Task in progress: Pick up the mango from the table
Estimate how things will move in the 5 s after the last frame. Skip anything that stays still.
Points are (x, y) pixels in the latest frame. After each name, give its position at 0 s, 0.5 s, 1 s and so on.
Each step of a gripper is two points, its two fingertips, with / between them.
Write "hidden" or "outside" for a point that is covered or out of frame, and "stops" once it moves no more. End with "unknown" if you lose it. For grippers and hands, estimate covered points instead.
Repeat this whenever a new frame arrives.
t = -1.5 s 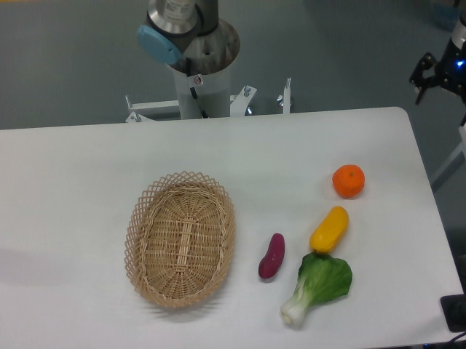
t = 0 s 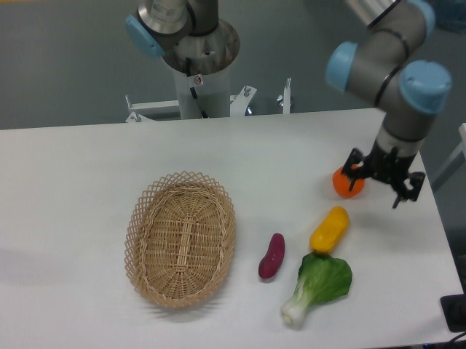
yellow mango: (329, 229) (329, 229) (329, 229) (328, 230) (324, 232) (325, 233) (337, 231) (364, 216) (395, 177) (407, 145) (408, 134)
gripper: (393, 201)/(354, 185) (361, 226)/(323, 211) (345, 232)/(308, 217) (342, 235)/(307, 219) (339, 241)/(307, 226) (336, 241)/(314, 231) (348, 238)/(327, 229) (378, 228)/(354, 220) (410, 183)/(383, 174) (421, 149)/(395, 139) (421, 143)/(396, 133)

